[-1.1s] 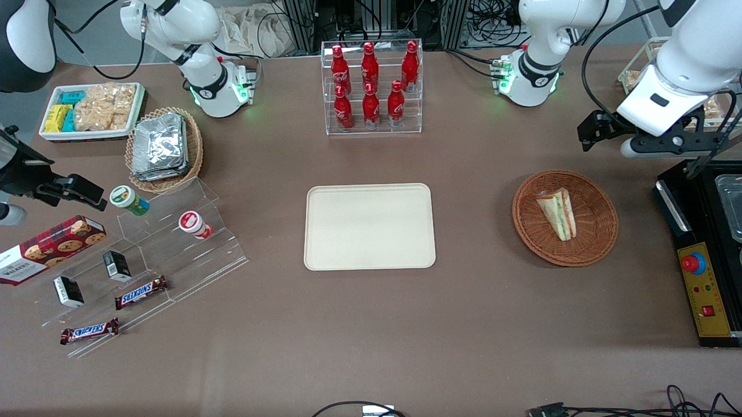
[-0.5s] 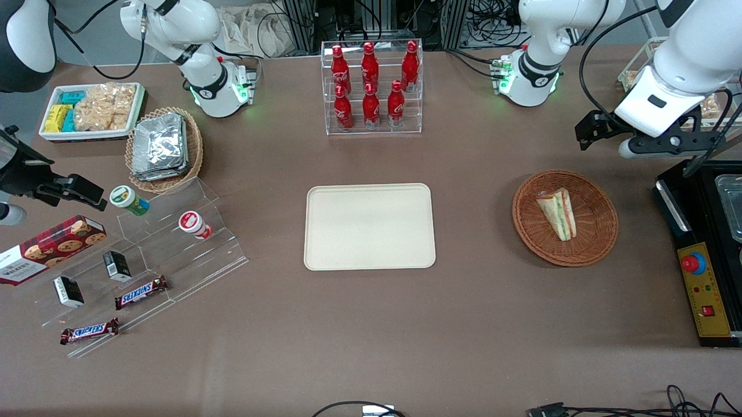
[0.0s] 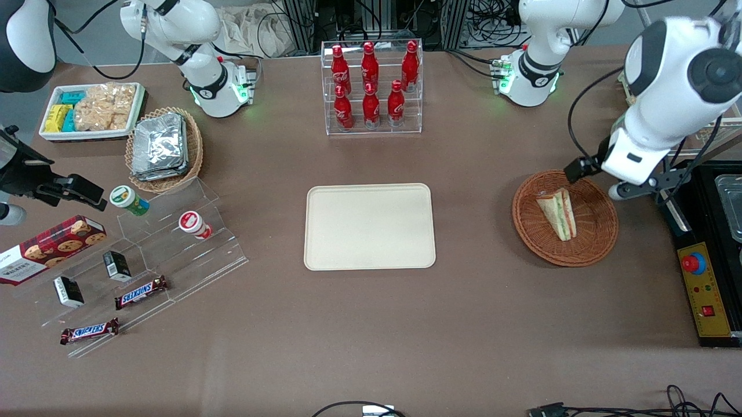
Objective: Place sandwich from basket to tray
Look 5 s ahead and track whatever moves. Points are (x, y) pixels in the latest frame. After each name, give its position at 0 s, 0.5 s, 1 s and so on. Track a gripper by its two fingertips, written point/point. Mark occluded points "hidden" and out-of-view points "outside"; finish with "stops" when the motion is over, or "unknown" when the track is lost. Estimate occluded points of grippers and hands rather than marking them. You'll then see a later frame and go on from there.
wrapped triangular sandwich: (559, 213) (559, 213) (559, 213) (559, 213) (561, 210) (593, 176) (570, 155) (489, 162) (448, 188) (434, 209) (427, 218)
gripper: (572, 180)/(611, 170) (565, 207)/(595, 196) (550, 221)/(577, 210) (546, 216)/(570, 206) (552, 211)/(562, 207) (599, 165)/(606, 163) (582, 146)/(590, 146) (465, 132)/(473, 132) (440, 175)/(447, 175) (427, 205)/(433, 205) (415, 219)/(421, 219)

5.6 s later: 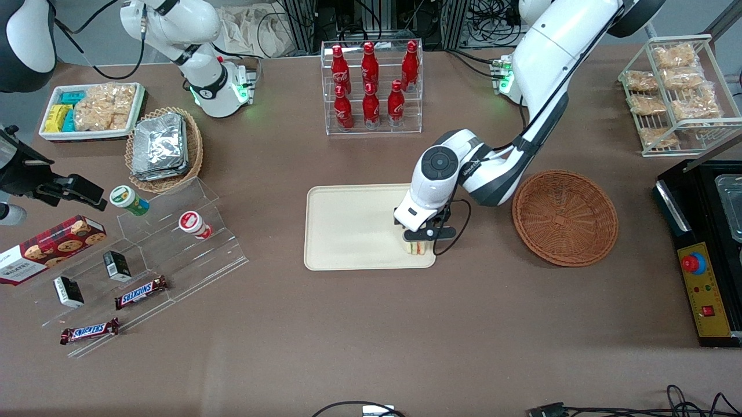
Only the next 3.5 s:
gripper: (405, 225)/(431, 223) (415, 222)/(451, 216) (453, 199)/(496, 193) (524, 184)/(571, 176) (610, 167)/(659, 163) (629, 168)/(678, 164) stops

